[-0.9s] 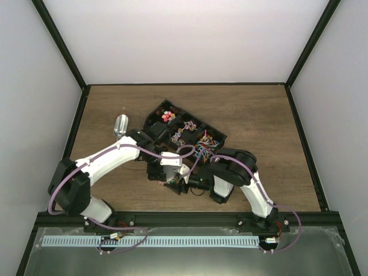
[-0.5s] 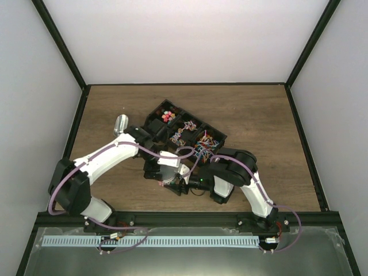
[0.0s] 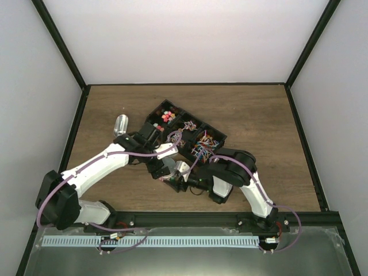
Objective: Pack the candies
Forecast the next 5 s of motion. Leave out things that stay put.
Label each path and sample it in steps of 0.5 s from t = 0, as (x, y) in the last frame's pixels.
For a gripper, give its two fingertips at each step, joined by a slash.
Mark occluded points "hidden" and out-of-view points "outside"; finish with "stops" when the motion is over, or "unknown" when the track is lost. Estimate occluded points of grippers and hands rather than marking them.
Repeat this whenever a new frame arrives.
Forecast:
robot's left gripper: (162, 155)/(169, 174) (163, 155)/(172, 173) (163, 157)/(171, 174) (165, 160)/(162, 180) (164, 158)/(157, 179) (160, 153)/(168, 172) (162, 154)/(172, 171) (163, 156)/(172, 172) (161, 163)/(159, 183) (162, 160)/(159, 181) (166, 158)/(170, 178)

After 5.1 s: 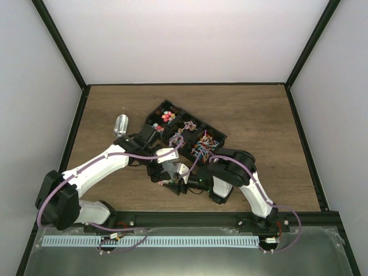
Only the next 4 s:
clear candy jar: (167, 175) (169, 175) (169, 174) (163, 172) (158, 166) (155, 163) stops
round silver lid: (167, 170) (169, 170) (168, 169) (163, 168) (158, 161) (155, 158) stops
robot's left gripper: (166, 159)/(170, 179) (165, 162)/(168, 179) (166, 160)/(166, 179) (164, 159)/(163, 177) (155, 153)/(157, 171) (150, 149)/(154, 169) (143, 119)/(155, 139) (111, 91)/(130, 94) (98, 120)/(118, 120)
robot's right gripper: (164, 184)/(169, 169) (163, 184)/(169, 168) (164, 183)/(170, 167) (165, 187)/(172, 168) (168, 187)/(174, 166) (174, 174)/(182, 151) (185, 136)/(196, 115) (231, 95)/(248, 86) (247, 118)/(263, 117)

